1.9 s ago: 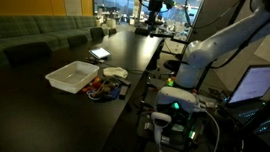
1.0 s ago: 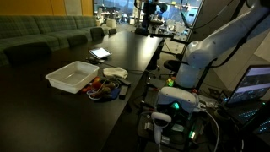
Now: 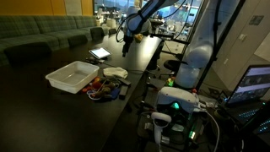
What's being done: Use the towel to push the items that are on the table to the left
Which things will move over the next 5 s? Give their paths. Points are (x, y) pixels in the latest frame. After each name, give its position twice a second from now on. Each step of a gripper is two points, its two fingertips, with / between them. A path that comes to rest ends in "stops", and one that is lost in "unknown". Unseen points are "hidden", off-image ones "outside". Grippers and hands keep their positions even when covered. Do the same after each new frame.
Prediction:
white towel: (116, 73) (116, 73) (116, 73) (116, 73) (115, 72) (116, 72) (117, 71) (124, 71) (132, 73) (136, 77) (134, 81)
gripper: (127, 52)/(124, 56) (123, 60)/(119, 64) (119, 67)/(115, 71) (119, 71)/(115, 75) (117, 72)/(113, 76) (117, 72)/(114, 75) (118, 73)/(118, 74) (126, 71)/(126, 71) (134, 74)/(134, 74) (138, 78)/(138, 78) (134, 83)/(134, 83)

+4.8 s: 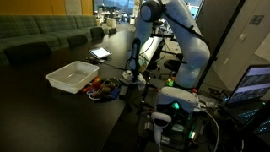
white towel: (135, 79) (134, 85) (133, 90) (130, 93) (125, 97) (119, 104) (113, 110) (111, 110) (117, 103) (129, 88) (133, 78)
blue eraser: (114, 93) (114, 94) (113, 96) (109, 98) (101, 100) (89, 104) (80, 109) stops
black eraser: (123, 92) (124, 94) (123, 98) (118, 101) (108, 105) (97, 111) (89, 118) (87, 119) stops
black eraser: (124, 82) (124, 85) (121, 87) (117, 90) (111, 93) (103, 99) (95, 106) (92, 107) stops
green marker: (118, 80) (117, 81) (118, 83) (117, 84) hidden hidden hidden hidden (116, 87) stops
brown, green and red plush toy: (103, 89) (103, 89) (101, 90) (98, 91) (94, 91) (90, 92) (88, 93) stops
white cord: (100, 92) (100, 92) (98, 93) (95, 93) (91, 94) (87, 95) stops
small red piece: (116, 85) (116, 85) (115, 86) (112, 87) (109, 89) hidden hidden hidden hidden (107, 91) (107, 91)
gripper: (136, 81)/(136, 81) (132, 86)/(132, 86) (131, 89)/(131, 89) (127, 92)/(126, 92) (119, 96)/(119, 96) (112, 103)/(112, 103) (105, 110)/(105, 110) (102, 110)/(101, 111) (113, 97)/(113, 97) (130, 81)/(130, 81) (135, 71)/(135, 71)

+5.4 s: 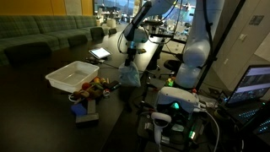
white towel: (130, 75) (128, 77) (127, 79) (127, 80) (127, 81) (125, 83) (123, 89) (121, 94) (117, 101) (112, 111) (109, 116)
blue eraser: (79, 110) (79, 110) (79, 110) (79, 110) (79, 110) (79, 110) (79, 110) (79, 110) (73, 113) (61, 118) (55, 120)
black eraser: (87, 119) (87, 119) (87, 119) (87, 119) (87, 119) (87, 119) (87, 119) (87, 119) (84, 124) (78, 131) (75, 135)
black eraser: (92, 108) (92, 108) (92, 108) (92, 108) (92, 108) (91, 108) (91, 108) (91, 108) (84, 112) (70, 121) (63, 125)
black eraser: (112, 85) (112, 85) (112, 85) (112, 85) (111, 86) (110, 88) (107, 94) (103, 99) (96, 107) (86, 116) (81, 122)
green marker: (116, 87) (116, 87) (116, 87) (116, 87) (115, 88) (114, 90) (111, 96) (108, 101) (103, 110) (97, 123) (94, 130)
small red piece: (107, 91) (107, 91) (107, 91) (107, 91) (106, 92) (105, 93) (101, 96) (98, 98) hidden hidden hidden
gripper: (128, 69)/(128, 69) (124, 72)/(124, 72) (123, 76)/(123, 76) (125, 80)/(125, 80) (124, 80)/(124, 80) (122, 83)/(122, 83) (120, 87)/(120, 87) (119, 91)/(119, 91) (115, 99)/(115, 99) (110, 109)/(110, 109) (108, 117)/(108, 117)

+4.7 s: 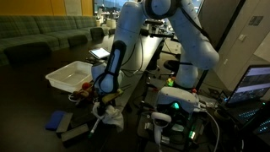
white towel: (109, 115) (108, 116) (109, 114) (117, 106) (123, 98) (127, 90) (127, 82) (125, 79) (123, 79) (122, 80) (120, 82)
green marker: (94, 128) (93, 132) (93, 133) stops
gripper: (108, 114)/(108, 114) (107, 117)/(107, 117) (108, 110)/(108, 110) (117, 104)/(117, 104) (126, 97)/(126, 97) (128, 84)/(128, 84) (126, 76)/(126, 76) (121, 74)/(121, 74) (118, 74)/(118, 74) (115, 77)/(115, 77) (113, 79)/(113, 79)

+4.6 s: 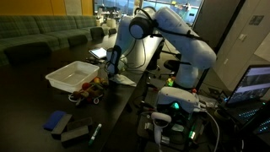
white towel: (122, 80) (120, 83) (118, 86) (116, 90) (113, 95) (110, 103) (106, 109) (104, 112) (105, 112) (110, 106) (117, 99)
blue eraser: (54, 120) (54, 120) (54, 120) (54, 120) (54, 120) (50, 122) (44, 124) (40, 125) (38, 126) stops
black eraser: (75, 136) (75, 136) (75, 136) (75, 136) (75, 136) (75, 136) (74, 137) (73, 140) stops
black eraser: (62, 126) (62, 126) (62, 126) (62, 126) (62, 126) (58, 129) (53, 134) (50, 137) (48, 138) stops
black eraser: (80, 124) (80, 124) (80, 124) (80, 124) (80, 124) (80, 124) (79, 126) (78, 128) stops
brown, green and red plush toy: (88, 93) (87, 93) (86, 94) (84, 95) (78, 99) (71, 103) (66, 105) (63, 106) stops
white cord: (82, 98) (82, 99) (81, 99) (80, 100) (75, 103) (68, 107) (64, 109) (60, 110) stops
small yellow and orange toys: (98, 81) (97, 82) (95, 82) (93, 83) (90, 86) (89, 87) (89, 87) hidden hidden (89, 87) (89, 87)
wooden cylinder: (107, 81) (106, 85) (104, 88) (102, 92) (99, 97) (93, 106) (87, 113) (84, 117) (83, 119) (86, 116) (86, 116)
small red piece: (96, 100) (96, 101) (96, 101) (95, 103) (94, 106) (89, 113) (84, 118) (81, 122) (79, 124) stops
gripper: (115, 77)/(115, 77) (113, 79)/(113, 79) (109, 83)/(109, 83) (106, 87)/(106, 87) (103, 92)/(103, 92) (98, 101)/(98, 101) (93, 108)/(93, 108) (90, 112)/(89, 112) (91, 110)/(91, 110) (101, 103)/(100, 103) (110, 95)/(110, 95)

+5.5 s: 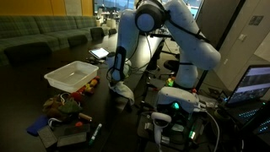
white towel: (122, 91) (122, 82) (119, 79) (116, 79) (113, 80) (111, 82) (108, 85) (106, 91) (102, 97) (99, 103) (96, 109)
blue eraser: (38, 126) (38, 126) (38, 126) (38, 126) (38, 126) (38, 126) (38, 126) (38, 126) (30, 128) (19, 130) (11, 132)
black eraser: (48, 138) (48, 138) (48, 138) (48, 138) (48, 138) (48, 138) (48, 138) (48, 138) (46, 139) (43, 141) (40, 143)
brown, green and red plush toy: (63, 106) (63, 106) (63, 106) (63, 106) (63, 106) (63, 106) (63, 106) (62, 107) (57, 110) (50, 115) (45, 118)
white cord: (59, 111) (59, 111) (59, 111) (59, 111) (59, 111) (59, 111) (59, 111) (58, 111) (52, 114) (43, 117) (36, 120)
small yellow and orange toys: (89, 87) (89, 87) (89, 87) (89, 87) (89, 87) (89, 87) (87, 89) (83, 94) (78, 99) (72, 104) (67, 109)
gripper: (117, 85)/(117, 85) (117, 77)/(117, 77) (113, 75)/(113, 75) (108, 76)/(108, 76) (104, 77)/(104, 77) (101, 79)/(101, 79) (97, 83)/(97, 83) (94, 89)/(94, 89) (90, 95)/(90, 95) (86, 101)/(85, 101) (81, 109)/(81, 109)

